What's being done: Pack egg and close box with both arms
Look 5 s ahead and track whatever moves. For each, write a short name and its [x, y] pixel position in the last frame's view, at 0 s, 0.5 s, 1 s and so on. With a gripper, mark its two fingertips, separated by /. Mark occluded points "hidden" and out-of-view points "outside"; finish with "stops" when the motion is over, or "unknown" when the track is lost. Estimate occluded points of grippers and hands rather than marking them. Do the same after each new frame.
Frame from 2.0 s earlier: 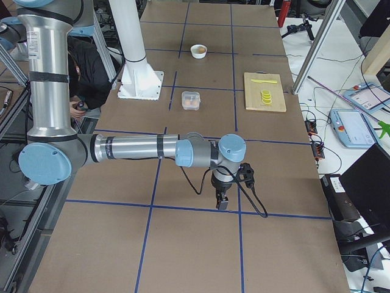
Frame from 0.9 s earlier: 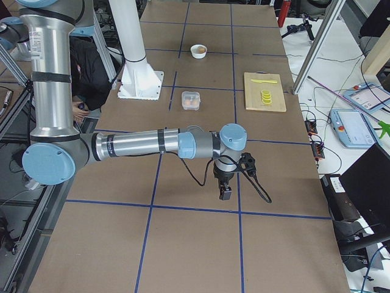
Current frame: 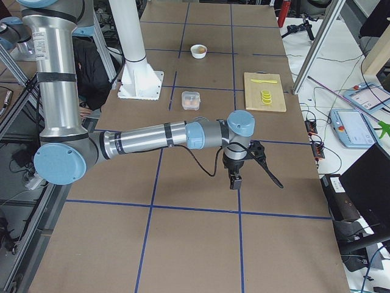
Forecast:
left gripper: outside outside outside [219, 21]/[223, 18] [209, 36]/[214, 32] [202, 43]/[207, 40] [198, 47]/[204, 44] [197, 49]/[203, 47] [197, 51]/[203, 48] stops

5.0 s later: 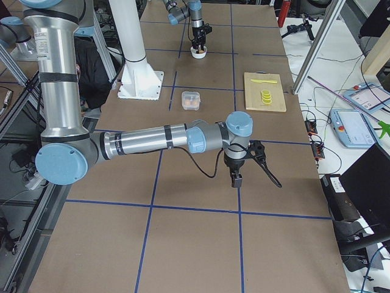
brown egg: [201, 50] [202, 49] [204, 47] [207, 48] [213, 50] [207, 63] [197, 81] [194, 89] [193, 95] stops
left gripper: [198, 53]/[203, 49] [199, 50]/[204, 47] [201, 48]/[205, 45] [204, 48]/[209, 46] [209, 51]/[215, 48] [204, 64]/[210, 61] [193, 82]/[200, 78] [188, 88]/[196, 85] [185, 90]/[195, 88] [189, 84]/[200, 83] [199, 75]/[210, 72]

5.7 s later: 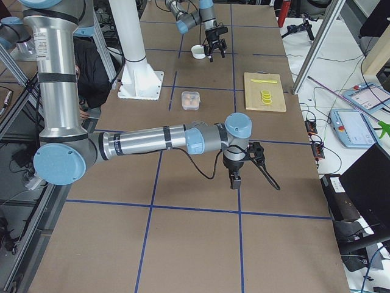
right gripper: [236, 189]/[234, 186] [234, 187]/[232, 185] [232, 184]/[230, 181] [225, 164]/[222, 163] [217, 145]/[214, 144] [211, 127]/[207, 127] [209, 121]/[206, 121] [208, 115]/[204, 115] [207, 115]/[203, 115] [209, 152]/[206, 150] [211, 188]/[210, 185]

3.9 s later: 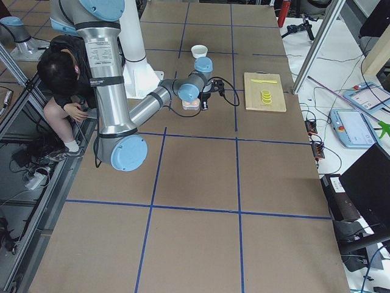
right gripper: [207, 110]/[203, 110] [209, 146]/[206, 145] [211, 182]/[209, 180] [213, 218]/[212, 214] [211, 218]/[210, 215] [209, 218]/[209, 215] [207, 220]/[207, 216] [205, 221]/[206, 218] stops

